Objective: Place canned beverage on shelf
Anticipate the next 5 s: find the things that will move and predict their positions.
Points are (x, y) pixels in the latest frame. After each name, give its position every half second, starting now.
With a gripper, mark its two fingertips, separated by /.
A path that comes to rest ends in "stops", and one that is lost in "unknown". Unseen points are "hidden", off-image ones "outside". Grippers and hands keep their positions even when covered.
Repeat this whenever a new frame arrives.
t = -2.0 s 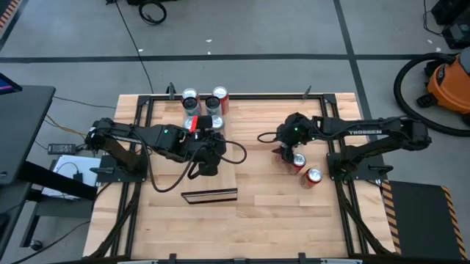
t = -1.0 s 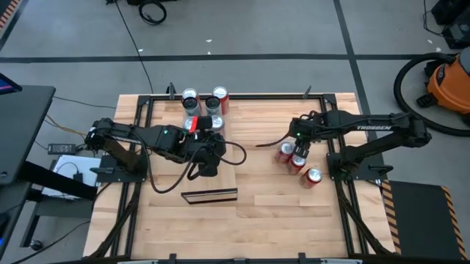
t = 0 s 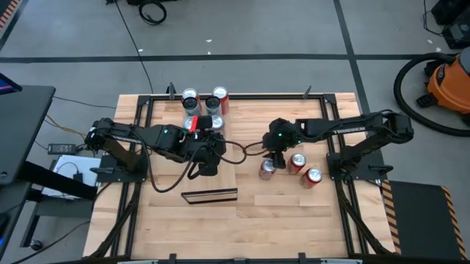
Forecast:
silver and red soda can: (267, 169) (267, 169) (267, 169) (265, 167) (262, 163) (258, 159) (249, 149) (228, 143) (222, 145) stops
robot's right gripper: (263, 157)/(262, 148) (271, 160)/(269, 148) (264, 170)/(265, 153) (265, 171)/(267, 155) (260, 175)/(262, 159) (259, 171)/(258, 157) (249, 155)/(245, 138) (225, 149)/(222, 132) (219, 153)/(215, 134) (219, 150)/(216, 129) (235, 154)/(233, 134)

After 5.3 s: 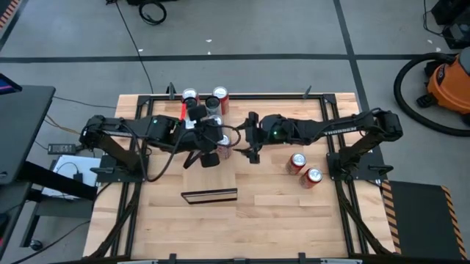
red soda can: (296, 164) (296, 164) (296, 164) (296, 164) (296, 164) (296, 164) (286, 163) (269, 158) (266, 163) (263, 166) (263, 166)
robot's left gripper: (220, 129)/(222, 136) (222, 129)/(224, 136) (241, 154)/(242, 161) (251, 163)/(252, 171) (250, 162)/(250, 169) stops
robot's right gripper: (233, 149)/(233, 129) (231, 141)/(233, 122) (263, 153)/(263, 134) (285, 164)/(286, 147) (300, 161)/(303, 144) (307, 155)/(315, 140) (296, 164)/(301, 148) (273, 165)/(277, 149) (273, 177)/(275, 162) (271, 191)/(270, 175) (274, 177)/(272, 160)

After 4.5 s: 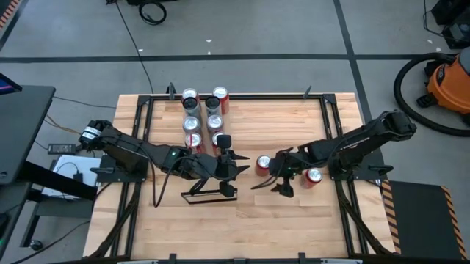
red soda can: (263, 166) (263, 166) (258, 172) (258, 172) (258, 172) (259, 179) (259, 180) (256, 183) (254, 188) (252, 180) (253, 173)
robot's right gripper: (271, 191)/(270, 175) (274, 177)/(272, 160) (272, 189)/(268, 172) (274, 178)/(270, 161) (258, 156)/(258, 139) (266, 170)/(264, 154) (272, 178)/(265, 162) (264, 187)/(255, 173) (260, 197)/(250, 182) (254, 186)/(250, 172) (251, 171)/(254, 156)

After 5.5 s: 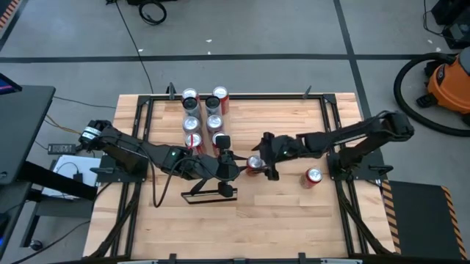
robot's right gripper: (254, 170)/(252, 151) (251, 162)/(249, 143) (250, 176)/(242, 158) (250, 169)/(246, 153) (249, 163)/(253, 148) (249, 164)/(248, 146) (255, 163)/(251, 145) (253, 166)/(246, 149) (256, 162)/(250, 144) (256, 161)/(250, 145) (249, 171)/(243, 156)

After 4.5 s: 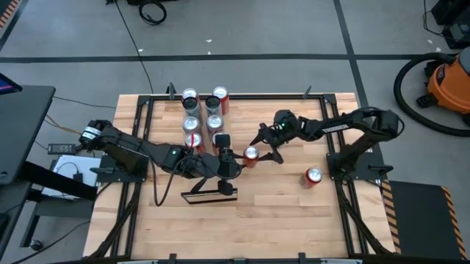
red soda can: (250, 157) (252, 158) (254, 160) (256, 160) (249, 165) (226, 169) (221, 170) stops
robot's left gripper: (247, 158)/(247, 165) (247, 158)/(247, 165) (245, 159)/(246, 166) (241, 166)/(241, 173) (225, 150)/(227, 158) (211, 151)/(213, 159) stops
robot's right gripper: (256, 161)/(250, 145) (249, 171)/(243, 156) (248, 171)/(245, 157) (253, 171)/(250, 156) (246, 177)/(241, 159) (221, 180)/(218, 162) (219, 181)/(215, 163) (219, 180)/(215, 161) (218, 172)/(214, 151) (229, 169)/(224, 147) (239, 186)/(233, 166)

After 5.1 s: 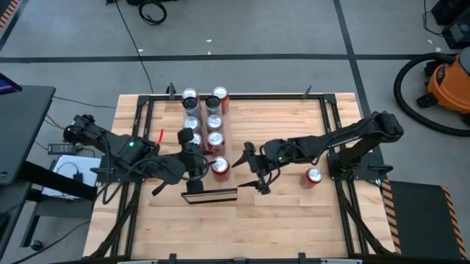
red soda can: (221, 169) (211, 169) (208, 168) stops
robot's left gripper: (215, 153)/(216, 161) (216, 154)/(217, 161) (216, 150)/(218, 158) (217, 148)/(218, 155) (217, 147)/(219, 154) (217, 147)/(218, 155) (216, 150)/(218, 157) (216, 151)/(217, 159) (217, 146)/(218, 153) stops
robot's right gripper: (238, 187)/(232, 167) (226, 190)/(220, 171) (221, 188)/(216, 169) (224, 189)/(218, 170) (219, 187)/(215, 169) (218, 185)/(214, 167) (225, 180)/(221, 161) (263, 180)/(258, 162) (294, 177)/(295, 160) (305, 177)/(307, 161) (307, 167)/(312, 151)

